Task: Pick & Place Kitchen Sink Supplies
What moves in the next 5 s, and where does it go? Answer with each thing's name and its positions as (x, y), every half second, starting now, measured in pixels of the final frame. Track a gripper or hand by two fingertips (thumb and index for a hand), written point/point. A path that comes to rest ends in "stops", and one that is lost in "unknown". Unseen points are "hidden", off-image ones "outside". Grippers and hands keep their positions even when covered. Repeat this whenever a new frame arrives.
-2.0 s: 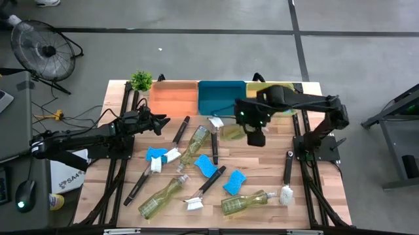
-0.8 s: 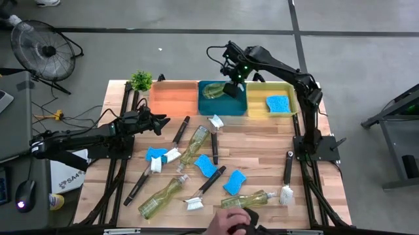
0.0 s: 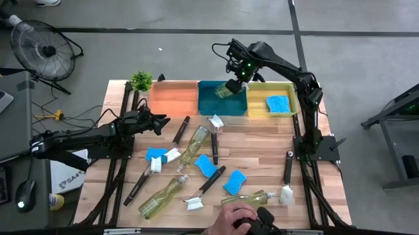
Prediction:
green dish soap bottle: (228, 89) (233, 89) (238, 94) (238, 93) (246, 98) (247, 99) (246, 99) (246, 99) (244, 99) (241, 98) (240, 97)
hand on the left: (249, 225)/(256, 217) (260, 221)/(266, 211) (260, 211)/(268, 206) (263, 207)/(270, 206) (272, 215)/(279, 213) (273, 215)/(280, 214) (270, 214)/(278, 213) (268, 214)/(276, 213) (268, 214)/(275, 213) (268, 215)/(275, 214) (271, 223)/(278, 221)
robot's right gripper: (233, 90)/(240, 83) (236, 88)/(245, 84) (238, 90)/(248, 89) (239, 89)/(249, 88) (248, 95)/(258, 94) (248, 95)/(259, 94) (248, 95)/(259, 94) (245, 94)/(256, 93) (244, 93)/(255, 91) stops

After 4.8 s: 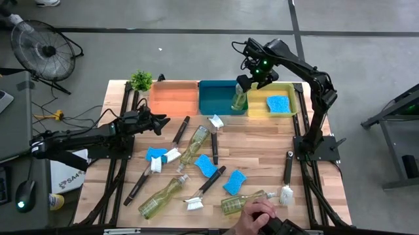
hand on the left: (267, 216)/(274, 215) (277, 232)/(283, 229) outside outside outside outside outside outside outside outside outside
robot's right gripper: (244, 93)/(257, 90) (246, 92)/(259, 88) (256, 109)/(268, 101) (265, 136)/(273, 125) (257, 162)/(262, 150) (247, 176)/(252, 166) (241, 179)/(247, 170) (239, 181)/(243, 173) stops

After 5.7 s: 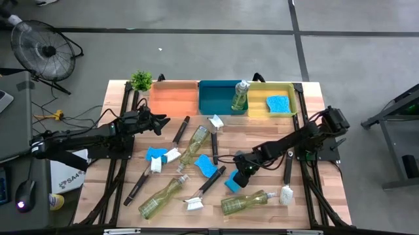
blue sponge: (235, 180) (243, 173) (252, 157) (262, 139) (272, 114) (276, 103) (274, 102) stops
hand on the left: outside outside outside outside outside (301, 226)/(298, 218) (294, 219)/(291, 211) (286, 211)/(284, 204) (286, 211)/(285, 205) (290, 214)/(290, 209) (304, 229)/(307, 225)
robot's right gripper: (241, 177)/(241, 176) (246, 169)/(246, 169) (262, 150)/(262, 150) (267, 134)/(267, 134) (277, 107)/(277, 107) (291, 92)/(291, 92) (278, 89)/(278, 89) (273, 93)/(273, 93) (274, 96)/(274, 93) (275, 93)/(277, 89) (283, 93)/(288, 91)

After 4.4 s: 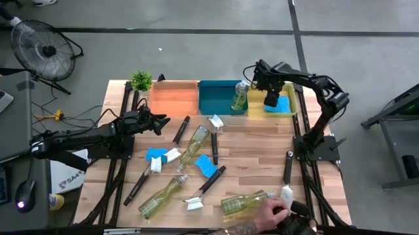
black-handled dish brush: (287, 179) (287, 179) (287, 179) (287, 179) (287, 179) (287, 179) (287, 179) (286, 179) (285, 179) (281, 175) (270, 159)
hand on the left: (287, 211)/(286, 206) (301, 226)/(304, 222) (309, 234)/(314, 231) outside outside outside outside outside outside outside outside
robot's right gripper: (275, 95)/(276, 90) (284, 91)/(288, 88) (281, 106)/(287, 106) (281, 130)/(286, 129) (280, 140)/(286, 139) (283, 156)/(289, 156) (284, 168)/(297, 170) (282, 170)/(296, 172) (277, 172)/(287, 172) (279, 170)/(284, 169) (266, 156)/(270, 153)

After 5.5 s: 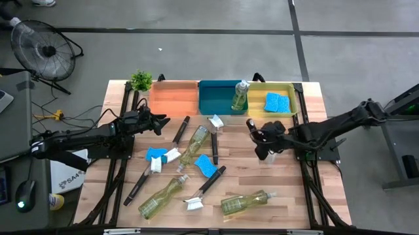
black-handled dish brush: (260, 142) (249, 133) (249, 131) (246, 126) (235, 121) (221, 113) (218, 112) (219, 110) (216, 111) stops
robot's left gripper: (167, 115)/(170, 119) (167, 115)/(170, 118) (167, 115)/(170, 118) (170, 108)/(171, 112) (189, 100)/(188, 107) (208, 101)/(205, 109) (210, 93)/(210, 102) (212, 95)/(211, 105) (215, 92)/(215, 102) (216, 94)/(216, 100) (216, 95)/(216, 101)
robot's right gripper: (253, 140)/(255, 137) (244, 134)/(245, 129) (243, 129)/(244, 124) (243, 125)/(245, 121) (229, 118)/(230, 113) (213, 111)/(214, 106) (212, 111)/(213, 105) (215, 109)/(216, 103) (210, 111)/(211, 106) stops

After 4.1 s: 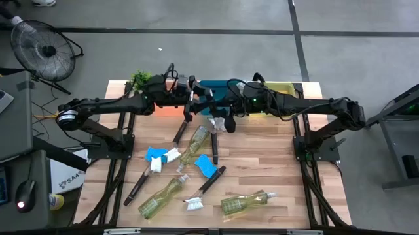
black-handled dish brush: (215, 111) (215, 111) (214, 111) (214, 112) (201, 100) (188, 88) (175, 85) (167, 85) (172, 88) (175, 90) (178, 91)
robot's left gripper: (215, 91)/(215, 101) (216, 94)/(216, 100) (216, 96)/(216, 101) (216, 94)/(216, 99) (202, 79)/(204, 82) (189, 69)/(193, 71) (179, 69)/(182, 73) (179, 73)/(182, 78) (183, 77)/(185, 82) stops
robot's right gripper: (210, 111)/(210, 106) (209, 111)/(210, 106) (209, 113)/(210, 107) (219, 115)/(221, 105) (246, 112)/(249, 101) (258, 112)/(262, 101) (264, 93)/(272, 84) (266, 89)/(275, 82) stops

